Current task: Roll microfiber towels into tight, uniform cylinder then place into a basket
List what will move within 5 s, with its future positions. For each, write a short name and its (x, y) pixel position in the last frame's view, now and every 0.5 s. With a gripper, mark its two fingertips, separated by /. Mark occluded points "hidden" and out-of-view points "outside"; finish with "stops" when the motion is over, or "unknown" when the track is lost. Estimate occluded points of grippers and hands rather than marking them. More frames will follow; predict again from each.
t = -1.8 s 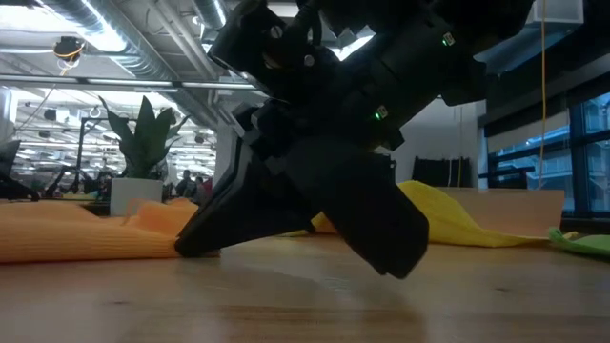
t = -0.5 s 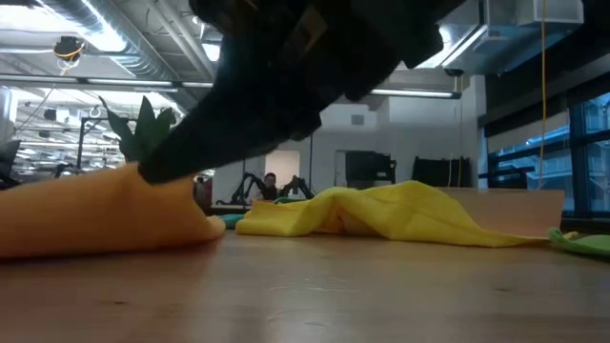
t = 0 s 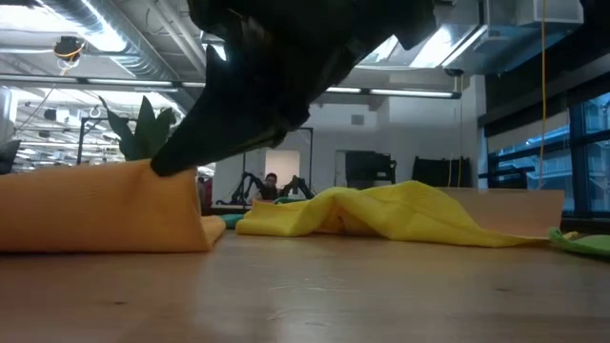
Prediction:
orange microfiber towel: (86, 210) (88, 208) (92, 208) (98, 211) (104, 218) (107, 222) stops
robot's left gripper: outside outside outside outside outside outside (3, 213)/(3, 213) (22, 200)/(19, 207) (31, 148)/(28, 152) (12, 188)/(4, 193) (4, 228)/outside
robot's right gripper: (159, 170)/(159, 170) (167, 174)/(167, 174) (187, 185)/(187, 185) (194, 189)/(194, 189) (203, 203)/(203, 203) (210, 220)/(210, 220) (211, 221)/(211, 221) (211, 221)/(211, 221) (212, 221)/(212, 221) (212, 222)/(212, 222) (208, 225)/(209, 225)

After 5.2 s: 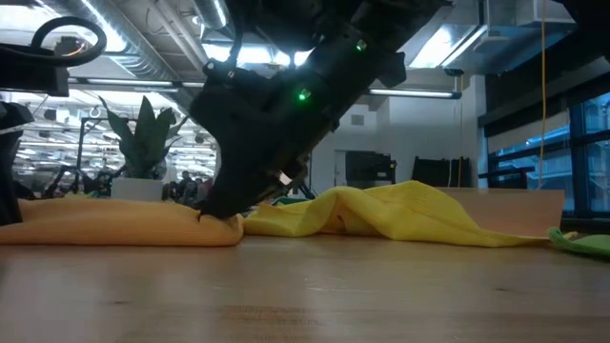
robot's left gripper: (2, 229)/outside outside outside outside outside outside outside (13, 198)/outside outside outside outside
robot's right gripper: (201, 222)/(206, 222) (185, 199)/(198, 198) (176, 157)/(186, 152) (183, 224)/(183, 205) (205, 236)/(206, 216) (216, 236)/(217, 227) (215, 238)/(215, 238) stops

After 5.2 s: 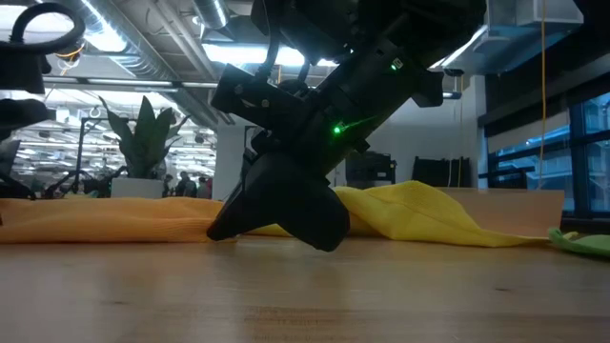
orange microfiber towel: (103, 222) (101, 223) (98, 224) (98, 224) (99, 222) (98, 215) (102, 211) (116, 214) (124, 212) (129, 208) (135, 204)
robot's left gripper: outside outside outside outside outside outside outside outside outside outside (26, 164)/(26, 164)
robot's right gripper: (215, 240)/(215, 240) (204, 234)/(204, 233) (199, 236)/(199, 235) (194, 241)/(194, 240) (192, 214)/(193, 214) (191, 199)/(191, 198) (181, 175)/(182, 176) (183, 183)/(183, 184) (207, 184)/(207, 185) (215, 176)/(215, 176) (226, 177)/(226, 177)

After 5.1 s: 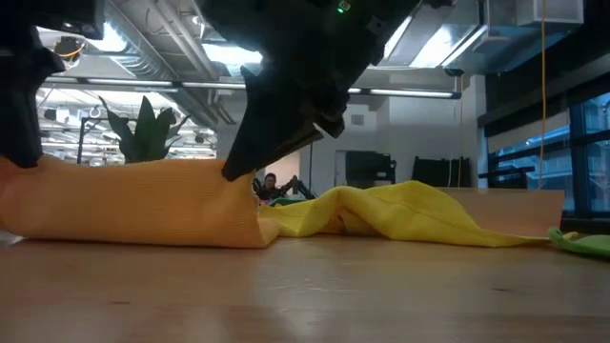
orange microfiber towel: (136, 203) (160, 209) (177, 214) (182, 218) (188, 222) (186, 217) (186, 215) (190, 217) (195, 218) (199, 216) (189, 215)
robot's left gripper: (36, 164)/(36, 164) (87, 177)/(87, 177) (110, 196)/(110, 196) (111, 212)/(111, 212) (111, 212)/(111, 214) (118, 176)/(117, 179) (140, 138)/(137, 139) (139, 217)/(136, 223) (138, 229)/(136, 236) (131, 234)/(129, 241) (111, 230)/(106, 236)
robot's right gripper: (231, 179)/(231, 179) (259, 188)/(259, 188) (282, 213)/(283, 213) (284, 228)/(284, 228) (284, 228)/(285, 228) (285, 230)/(286, 230) (285, 230)/(285, 230) (284, 230)/(285, 230) (281, 235)/(283, 234) (254, 197)/(263, 196) (245, 133)/(255, 132)

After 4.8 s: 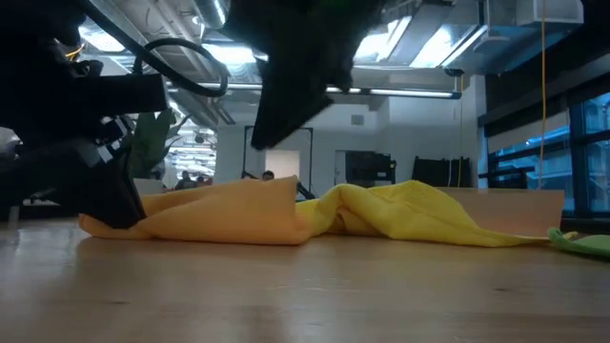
orange microfiber towel: (200, 214) (173, 216) (165, 222) (164, 221) (164, 220) (167, 220) (173, 220) (175, 219) (173, 219) (162, 220) (135, 222)
robot's left gripper: (128, 232)/(125, 239) (99, 232)/(92, 238) (102, 229)/(95, 236) (90, 183)/(77, 189) (75, 205)/(62, 214) (74, 231)/(62, 240) (63, 245)/(62, 245) (61, 247)/(61, 247) (61, 247)/(60, 247) (58, 246)/(58, 246) outside
robot's right gripper: (255, 146)/(265, 144) (213, 177)/(222, 174) (248, 236)/(255, 229) (248, 238)/(255, 230) (248, 239)/(255, 231) (248, 239)/(255, 232) (234, 223)/(242, 217) (240, 220)/(242, 208) (265, 247)/(264, 233) (265, 247)/(266, 246) (242, 228)/(243, 228)

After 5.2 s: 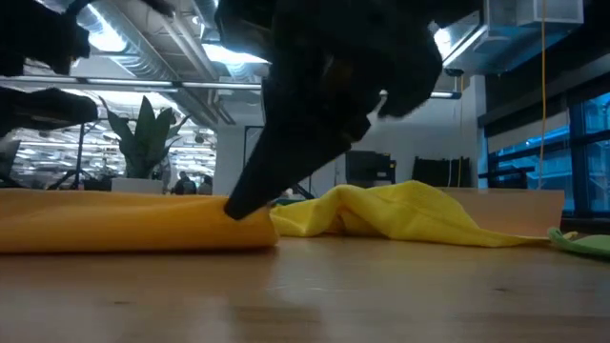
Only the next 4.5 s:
orange microfiber towel: (124, 223) (133, 217) (143, 209) (164, 209) (152, 215) (176, 200) (193, 200) (210, 207) (227, 214) (236, 218)
robot's left gripper: outside outside outside (23, 198)/(23, 198) outside (73, 155)/(73, 155) (97, 164)/(97, 164) (136, 168)/(136, 168) (150, 195)/(150, 195) (158, 208)/(158, 208)
robot's right gripper: (233, 214)/(233, 214) (220, 189)/(220, 189) (242, 173)/(242, 173) (263, 183)/(263, 183) (260, 182)/(260, 182) (266, 161)/(266, 161) (289, 179)/(289, 179) (307, 187)/(307, 187) (308, 204)/(308, 204) (307, 218)/(307, 218)

